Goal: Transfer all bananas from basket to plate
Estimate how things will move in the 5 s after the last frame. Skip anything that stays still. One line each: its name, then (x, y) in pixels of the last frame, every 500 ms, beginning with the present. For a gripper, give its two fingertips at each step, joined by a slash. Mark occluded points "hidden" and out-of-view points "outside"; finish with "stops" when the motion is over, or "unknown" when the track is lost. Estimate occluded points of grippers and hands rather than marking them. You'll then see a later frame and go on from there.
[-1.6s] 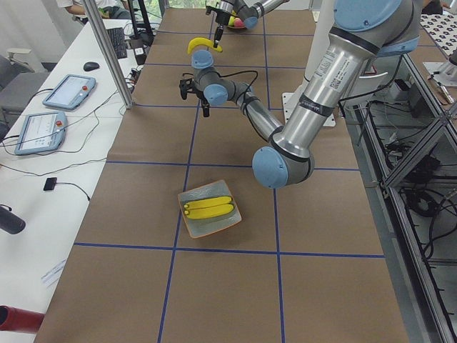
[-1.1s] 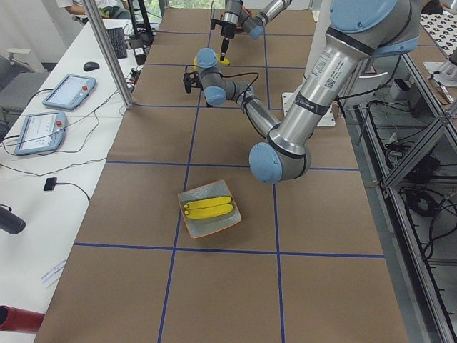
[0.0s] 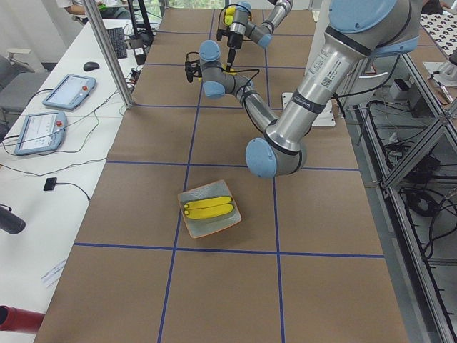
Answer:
yellow banana: (218, 70) (220, 72) (222, 74) (224, 74) (224, 74) (224, 75) (221, 87) (217, 111) (213, 135) (219, 160) (214, 177)
robot's left gripper: (209, 92)/(207, 74) (211, 86)/(208, 69) (213, 86)/(210, 69) (214, 83)/(210, 66) (218, 81)/(214, 68) (218, 78)/(216, 71) (216, 91)/(214, 84) (206, 125)/(205, 118) (207, 147)/(208, 141) (213, 167)/(213, 163) (208, 183)/(209, 178)
robot's right gripper: (227, 71)/(227, 72) (232, 75)/(231, 77) (234, 77)/(234, 79) (235, 78)/(235, 79) (236, 78)/(235, 80) (236, 76)/(235, 79) (235, 66)/(234, 70) (229, 69)/(228, 71) (226, 74)/(226, 74) stops

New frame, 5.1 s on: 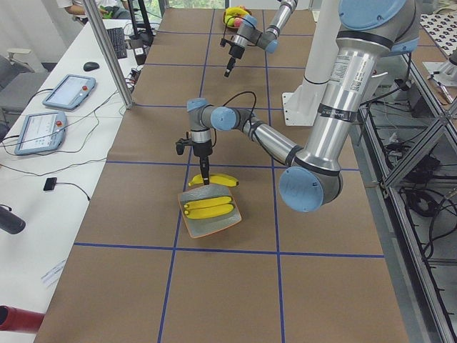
yellow banana: (214, 180) (212, 183) (210, 187) (209, 190) (207, 193) stops
robot's left gripper: (207, 185)/(207, 180) (204, 192)/(204, 188) (204, 195)/(204, 191) (202, 196)/(202, 191) (199, 197)/(199, 193) (198, 197)/(198, 193) (196, 196)/(197, 188) (193, 184)/(193, 175) (194, 162)/(195, 150) (195, 156)/(195, 143) (195, 155)/(195, 142)
robot's right gripper: (225, 77)/(226, 77) (225, 77)/(226, 77) (225, 76)/(226, 77) (225, 76)/(225, 76) (225, 76)/(225, 77) (225, 76)/(225, 76) (225, 76)/(226, 76) (223, 73)/(224, 73) (218, 56)/(219, 55) (220, 33)/(221, 29) (229, 13)/(230, 8)

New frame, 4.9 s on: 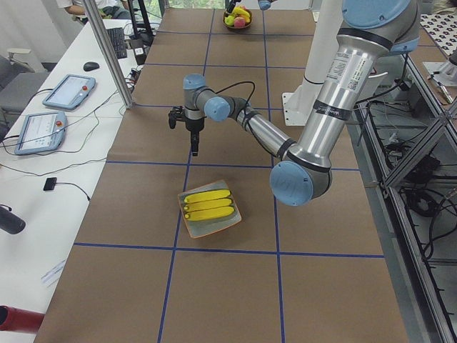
curved bright yellow banana: (237, 12) (237, 12) (237, 12) (237, 12) (235, 8) (233, 4) (223, 7) (208, 20) (198, 33) (200, 48) (202, 59)
robot's left gripper: (195, 155)/(195, 142) (195, 155)/(195, 142) (196, 156)/(196, 143) (196, 156)/(196, 143) (197, 156)/(197, 143) (198, 154)/(198, 140) (195, 143)/(196, 129) (200, 121)/(201, 106) (208, 103)/(210, 87) (217, 86)/(220, 69) (222, 77)/(226, 61)
robot's right gripper: (227, 15)/(228, 10) (236, 11)/(236, 5) (237, 14)/(237, 7) (237, 14)/(236, 10) (236, 9)/(235, 7) (230, 1)/outside (221, 3)/(221, 3) (207, 14)/(207, 14) (195, 35)/(196, 36) (198, 54)/(199, 55) (204, 63)/(205, 64)

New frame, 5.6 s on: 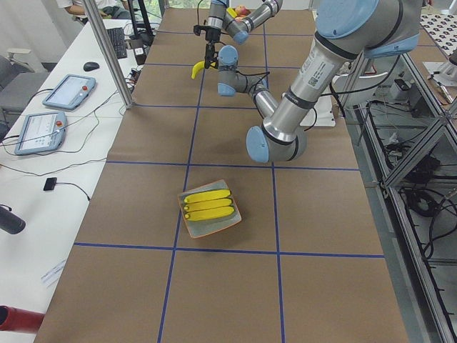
curved bright yellow banana: (206, 66) (208, 67) (210, 68) (210, 72) (210, 78) (207, 90) (200, 114) (199, 140) (201, 170) (203, 189) (205, 209)
robot's left gripper: (222, 77)/(226, 61) (223, 76)/(226, 60) (222, 75)/(226, 60) (223, 72)/(225, 64) (223, 74)/(225, 67) (217, 92)/(218, 86) (209, 117)/(210, 111) (208, 145)/(209, 140) (215, 178)/(217, 174) (215, 201)/(217, 197) (218, 219)/(220, 215)
robot's right gripper: (207, 67)/(208, 68) (209, 66)/(211, 67) (212, 67)/(213, 68) (213, 67)/(214, 69) (216, 59)/(217, 62) (211, 56)/(213, 59) (210, 60)/(212, 62) (212, 65)/(215, 66) stops

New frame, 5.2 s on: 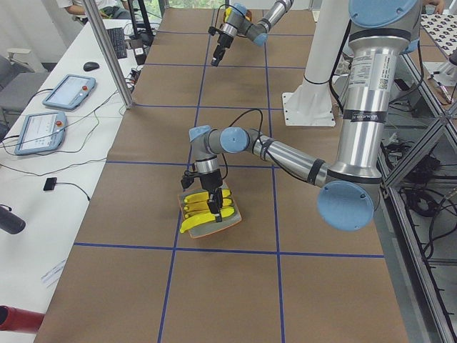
robot's left gripper: (219, 221)/(221, 217) (221, 227)/(222, 222) (218, 225)/(220, 221) (220, 224)/(222, 220) (221, 223)/(224, 219) (219, 220)/(224, 212) (220, 199)/(226, 191) (218, 156)/(224, 146) (210, 128)/(214, 116) (194, 135)/(202, 120) (180, 165)/(189, 148)
robot's right gripper: (212, 65)/(215, 66) (212, 66)/(215, 67) (213, 66)/(216, 67) (213, 67)/(216, 68) (213, 67)/(216, 68) (213, 68)/(216, 68) (214, 68)/(216, 69) (211, 65)/(214, 65) (202, 52)/(204, 49) (203, 29)/(203, 25) (212, 15)/(211, 10)

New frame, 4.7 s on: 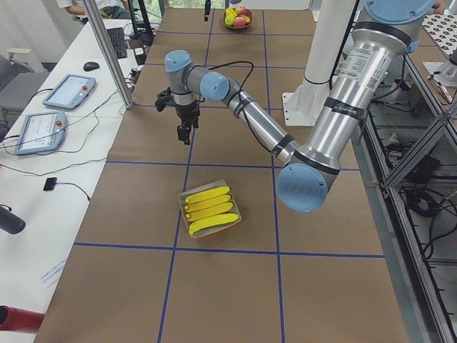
robot's left gripper: (188, 143)/(196, 128) (179, 176)/(187, 157) (182, 199)/(189, 179) (187, 206)/(192, 185) (189, 206)/(194, 184) (191, 207)/(196, 186) (192, 208)/(196, 186) (192, 208)/(196, 186) (195, 212)/(199, 190) stops
robot's right gripper: (206, 22)/(206, 18) (214, 13)/(213, 8) (217, 11)/(216, 6) (218, 13)/(217, 9) (219, 13)/(217, 9) (221, 12)/(218, 6) (222, 6)/outside stops

